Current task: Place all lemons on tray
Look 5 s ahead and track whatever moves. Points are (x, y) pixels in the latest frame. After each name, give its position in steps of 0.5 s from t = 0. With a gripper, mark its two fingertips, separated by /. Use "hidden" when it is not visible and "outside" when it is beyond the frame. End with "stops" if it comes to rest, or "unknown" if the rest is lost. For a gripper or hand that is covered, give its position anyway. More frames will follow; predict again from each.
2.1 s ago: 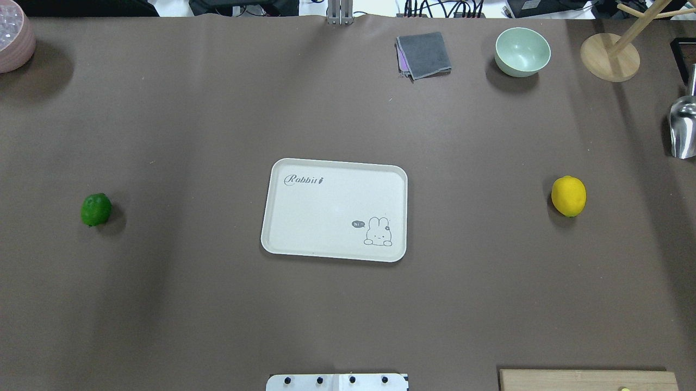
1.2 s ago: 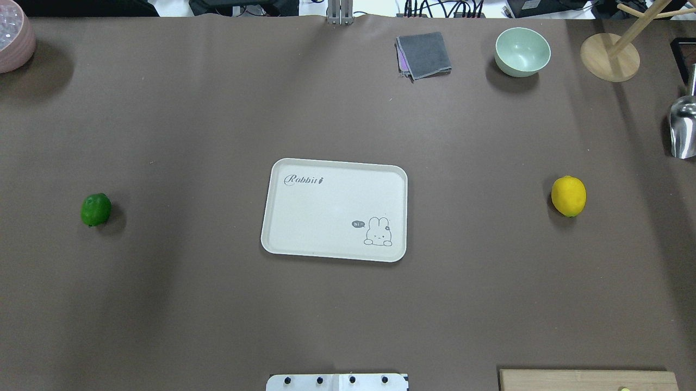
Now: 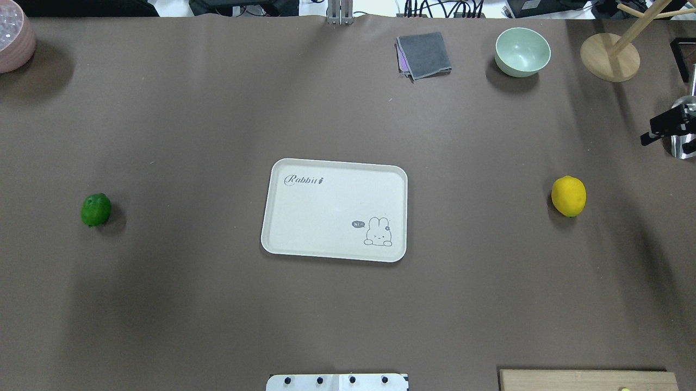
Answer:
green lime: (96, 210) (96, 210) (96, 210) (96, 210) (96, 211) (95, 212) (90, 206) (86, 193) (106, 147) (144, 123) (186, 143)
yellow lemon: (569, 195) (569, 195) (569, 195) (569, 195) (569, 195) (569, 195) (573, 190) (577, 180) (540, 151) (458, 148) (426, 172)
robot's left gripper: outside (21, 193)/(66, 182) (67, 193)/(109, 181) (79, 209)/(120, 201) (81, 223)/(115, 218) (89, 225)/(109, 222) (89, 227)/(110, 224) (81, 204)/(102, 202) (100, 157)/(123, 155) (141, 139)/(166, 135) (217, 184)/(240, 177)
robot's right gripper: (644, 143)/(683, 151) (582, 165)/(622, 173) (556, 195)/(596, 197) (554, 206)/(593, 204) (545, 198)/(584, 196) (546, 195)/(585, 193) (551, 197)/(584, 196) (563, 178)/(590, 180) (531, 145)/(558, 148) (436, 143)/(463, 146) (377, 168)/(405, 170)

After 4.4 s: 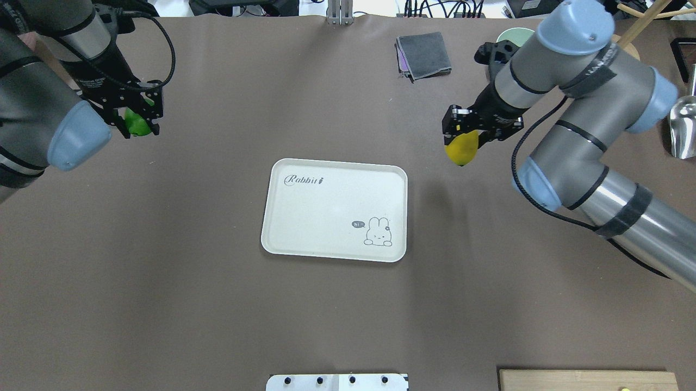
green lime: (138, 121) (181, 141) (224, 161) (261, 177) (280, 186) (308, 195) (318, 212) stops
yellow lemon: (462, 146) (430, 169) (399, 192) (372, 214) stops
robot's left gripper: (133, 137)/(158, 134) (212, 181)/(235, 174) (239, 194)/(261, 184) (256, 194)/(277, 183) (273, 202)/(292, 190) (301, 209)/(320, 197) (307, 218)/(329, 204) (295, 227)/(332, 208) (223, 188)/(267, 175) (94, 176)/(143, 171) outside/(28, 184)
robot's right gripper: (449, 142)/(476, 145) (381, 163)/(409, 165) (362, 195)/(389, 196) (358, 210)/(391, 211) (380, 171)/(420, 176) (466, 128)/(506, 137) (580, 118)/(621, 125) (670, 132)/outside outside outside outside

